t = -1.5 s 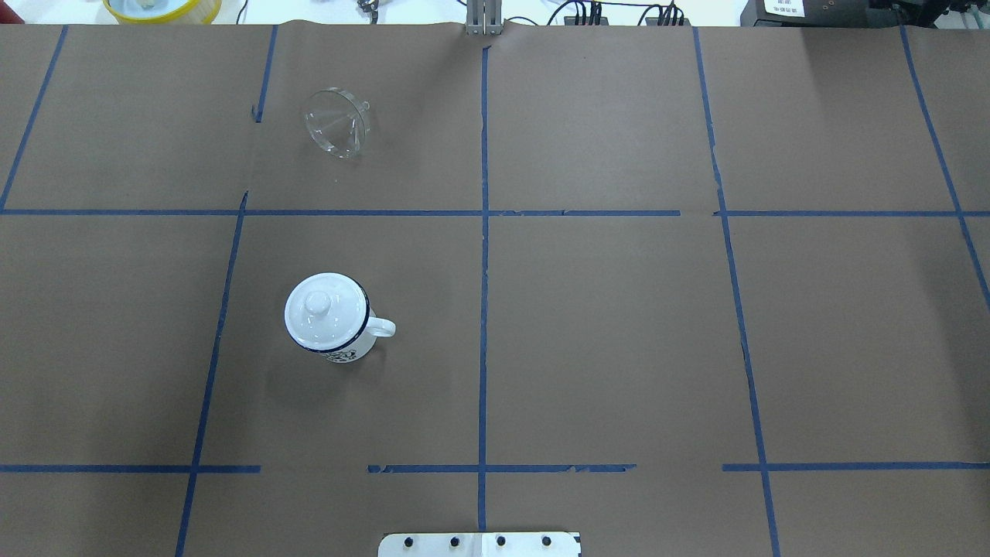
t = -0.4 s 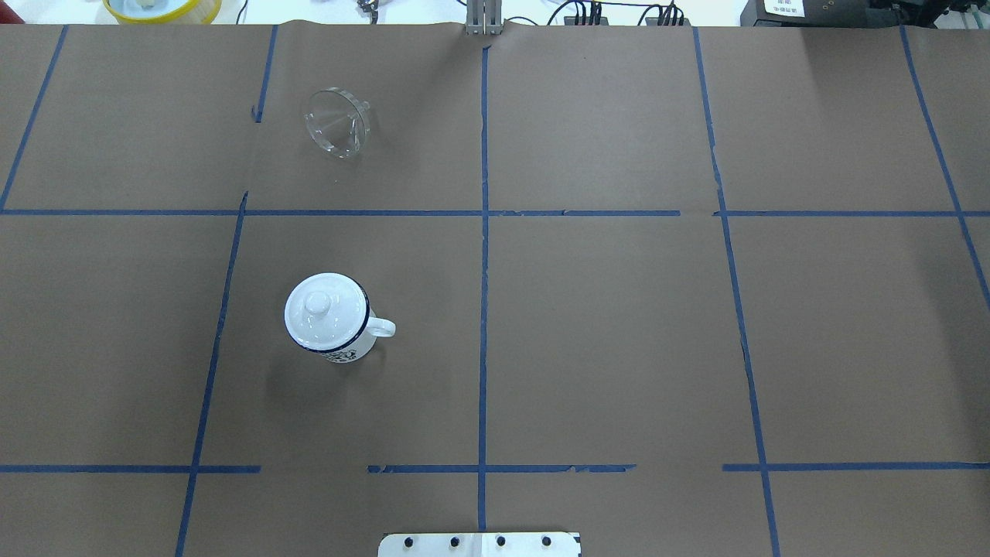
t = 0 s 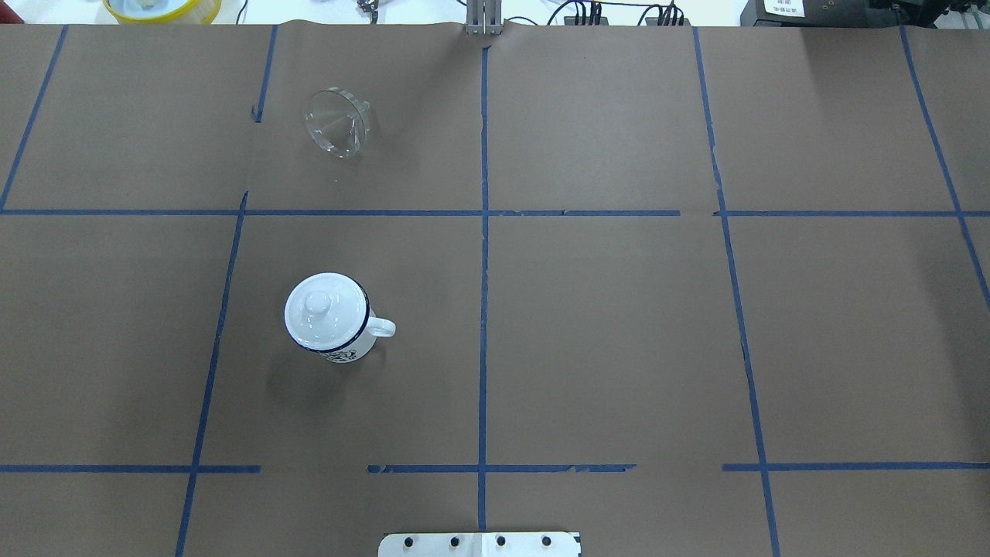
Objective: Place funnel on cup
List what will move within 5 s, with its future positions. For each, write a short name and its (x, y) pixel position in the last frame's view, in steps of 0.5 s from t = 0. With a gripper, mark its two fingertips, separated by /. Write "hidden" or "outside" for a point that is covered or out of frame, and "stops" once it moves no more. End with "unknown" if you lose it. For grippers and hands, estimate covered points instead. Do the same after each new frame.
white round lid: (325, 311) (325, 311) (325, 311) (325, 311) (325, 311) (324, 310) (305, 288) (226, 290) (226, 312) (238, 342) (241, 346)
robot's left gripper: outside (105, 168)/(163, 182) (241, 257)/(307, 256) (282, 297)/(345, 292) (296, 306)/(350, 301) (304, 306)/(337, 303) (290, 288)/(316, 287) (206, 282)/(232, 287) (207, 310)/(229, 314) (220, 337)/(242, 340) (223, 341)/(244, 345)

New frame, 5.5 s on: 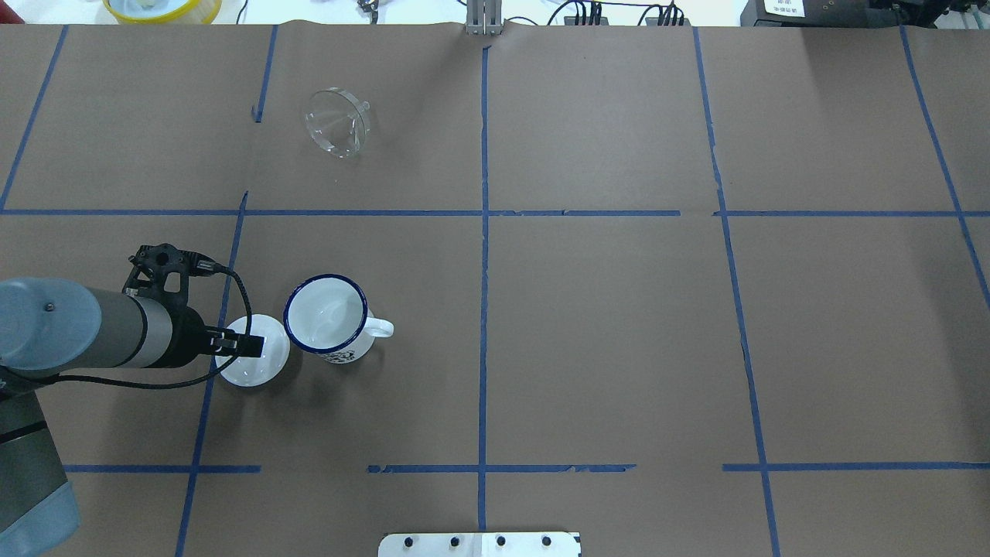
clear glass funnel: (337, 122) (337, 122) (337, 122) (337, 122) (337, 122) (338, 123) (335, 105) (327, 94) (295, 135) (286, 237) (307, 278)
robot's left gripper: (212, 337)/(256, 344) (173, 256)/(233, 257) (241, 177)/(284, 141) (326, 127)/(351, 83) (343, 118)/(362, 79) (344, 108)/(356, 85) (349, 77)/(350, 75) (365, 40)/(367, 37) (325, 92)/(328, 90) (333, 235)/(336, 234) (347, 278)/(351, 278)

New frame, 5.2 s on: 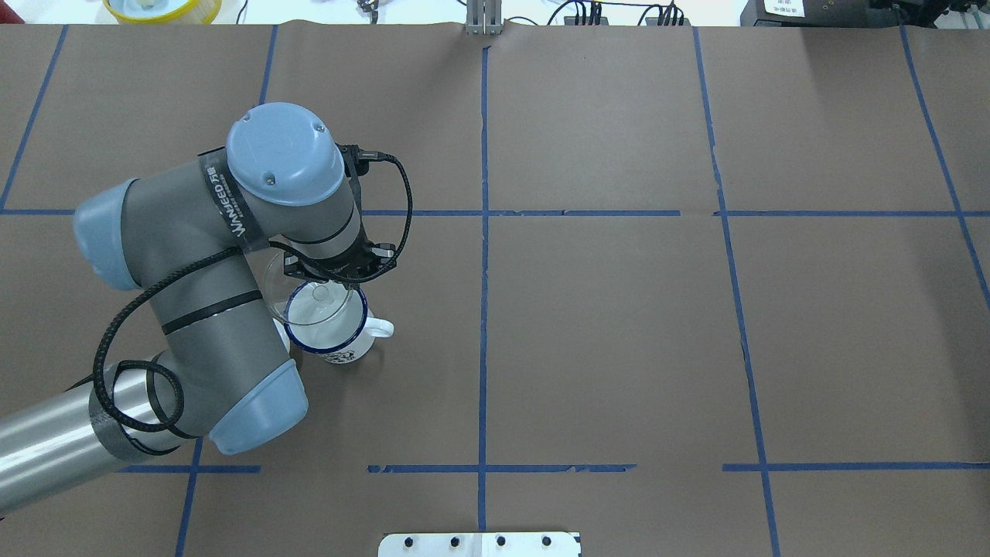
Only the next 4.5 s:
clear glass funnel: (314, 286) (319, 303) stops
robot's left gripper: (352, 282)/(355, 282) (353, 290)/(359, 290) (340, 290)/(376, 289) (245, 224)/(310, 238) outside/(41, 194) outside outside stops

